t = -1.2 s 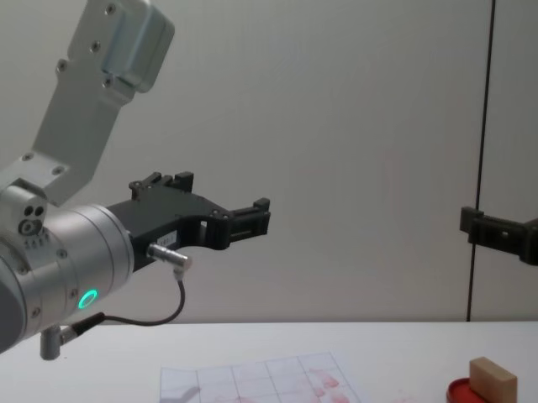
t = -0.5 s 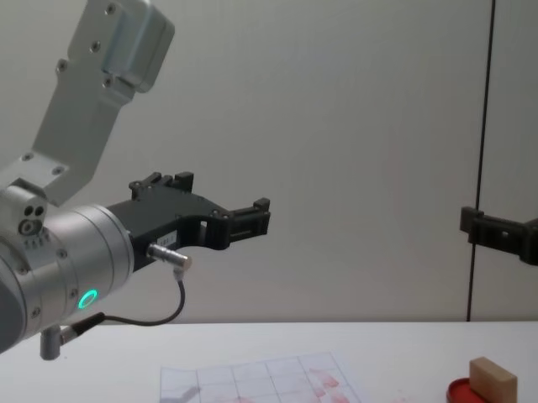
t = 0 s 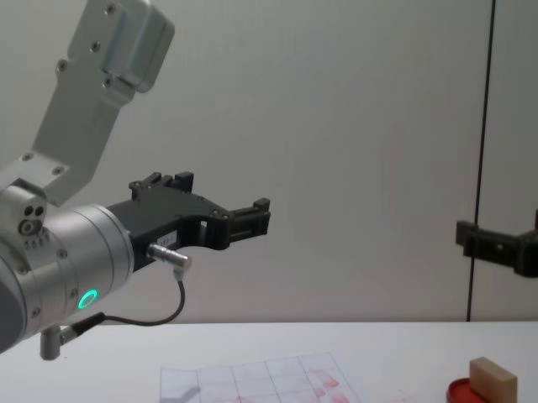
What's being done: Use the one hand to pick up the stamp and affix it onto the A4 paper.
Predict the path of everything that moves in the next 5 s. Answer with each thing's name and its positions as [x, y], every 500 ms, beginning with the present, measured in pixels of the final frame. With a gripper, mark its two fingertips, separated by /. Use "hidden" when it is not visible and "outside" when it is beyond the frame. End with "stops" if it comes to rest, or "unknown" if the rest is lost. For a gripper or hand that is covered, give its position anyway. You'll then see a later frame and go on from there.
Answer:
wooden stamp: [493, 383] [493, 383] [493, 383] [493, 383] [492, 380] [491, 376] [490, 375] [488, 381] [488, 386] [486, 385] [449, 333]
robot's right gripper: [463, 236]/[536, 222] [464, 289]/[536, 274] [471, 332]/outside [469, 367]/[536, 351] [481, 384]/[521, 373] [491, 383]/[506, 379] [484, 375]/[499, 371] [481, 387]/[496, 383] [481, 397]/[496, 394] [480, 399]/[495, 395] [448, 336]/[463, 332]

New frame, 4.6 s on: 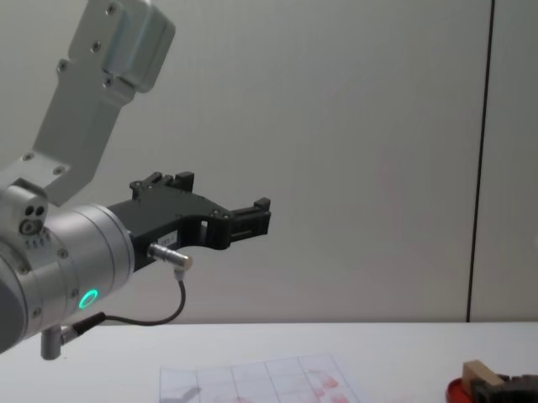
wooden stamp: [486, 384] [440, 321] [389, 351] [339, 381] hidden hidden hidden [331, 377] [374, 318] [433, 319] [471, 351]
round red ink pad: [479, 393] [471, 391] hidden hidden hidden [469, 394] [468, 395] hidden [471, 391] stops
robot's right gripper: [479, 395]/[494, 392] [435, 325]/[450, 320] [359, 345]/[374, 340] [334, 394]/[350, 387] outside outside outside outside [366, 317]/[382, 312] [429, 320]/[446, 316] [468, 360]/[485, 357]

